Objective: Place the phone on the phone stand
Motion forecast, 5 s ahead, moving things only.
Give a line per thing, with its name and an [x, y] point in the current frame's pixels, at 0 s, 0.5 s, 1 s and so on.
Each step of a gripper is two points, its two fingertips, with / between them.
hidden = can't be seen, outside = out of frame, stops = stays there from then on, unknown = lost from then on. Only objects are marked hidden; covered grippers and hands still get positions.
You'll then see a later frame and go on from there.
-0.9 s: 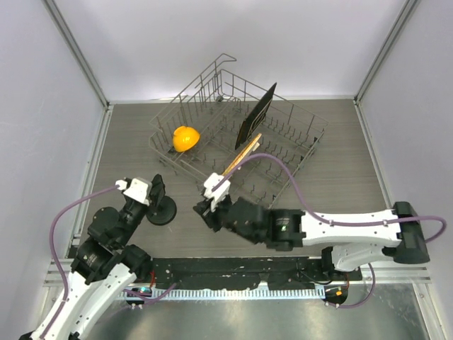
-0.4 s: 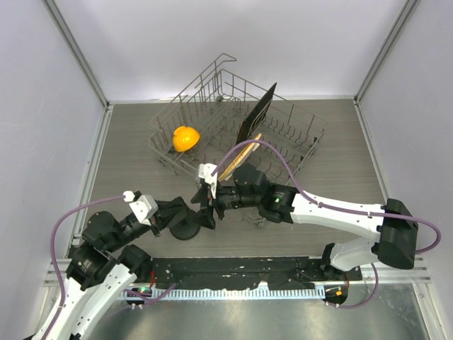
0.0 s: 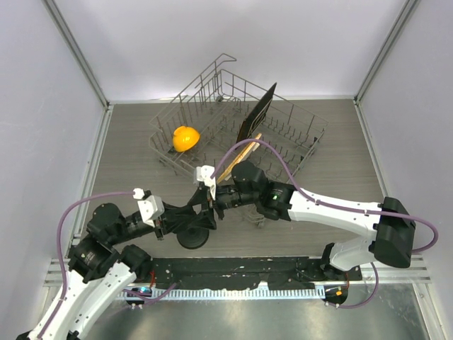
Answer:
black phone: [190, 216] [192, 219] [189, 208] [195, 194] [199, 188] [201, 189] [199, 192] [193, 194] [196, 200] [200, 205] [197, 202]
black phone stand with round base: [192, 232] [194, 235] [193, 232] [198, 229] [200, 227] [200, 228] [199, 231] [196, 227] [200, 223] stops
robot's left gripper: [190, 212]/[192, 215] [183, 199]/[193, 219] [163, 196]/[178, 214] [179, 207]/[190, 220] [189, 213]/[196, 224] [185, 207]/[192, 216] [192, 217]/[193, 217] [159, 202]/[173, 219] [163, 189]/[179, 203] [187, 199]/[192, 208] [191, 200]/[192, 201]
robot's right gripper: [188, 226]/[188, 206] [186, 230]/[184, 214] [183, 216]/[183, 212] [192, 199]/[194, 196] [194, 194]/[194, 192] [197, 196]/[197, 193] [198, 199]/[198, 196] [189, 197]/[189, 194] [186, 207]/[185, 203] [191, 212]/[190, 208] [196, 215]/[195, 195]

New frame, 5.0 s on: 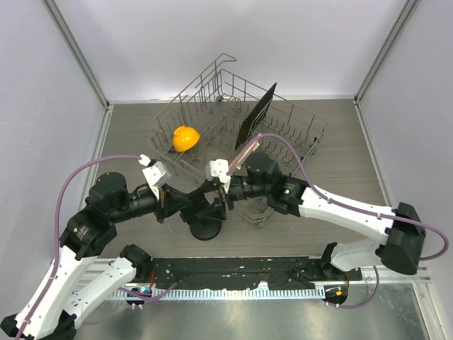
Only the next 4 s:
black phone: [197, 202] [166, 188] hidden hidden hidden hidden hidden [93, 188] [91, 195]
black phone stand with round base: [202, 221] [170, 209] [133, 202] [108, 210] [103, 221] [102, 222] stops
robot's left gripper: [190, 199]/[191, 200] [160, 182]/[161, 183] [128, 170]/[130, 170] [88, 179]/[90, 178] [76, 192]/[77, 191] [76, 195]/[78, 194] [78, 195]/[79, 194] [64, 201]/[84, 185] [57, 187]/[75, 172]
robot's right gripper: [198, 215]/[196, 194] [228, 211]/[234, 186] [235, 215]/[241, 191] [236, 218]/[241, 195] [236, 219]/[241, 196] [235, 219]/[241, 197] [235, 220]/[240, 197] [235, 220]/[240, 197] [243, 195]/[258, 179]

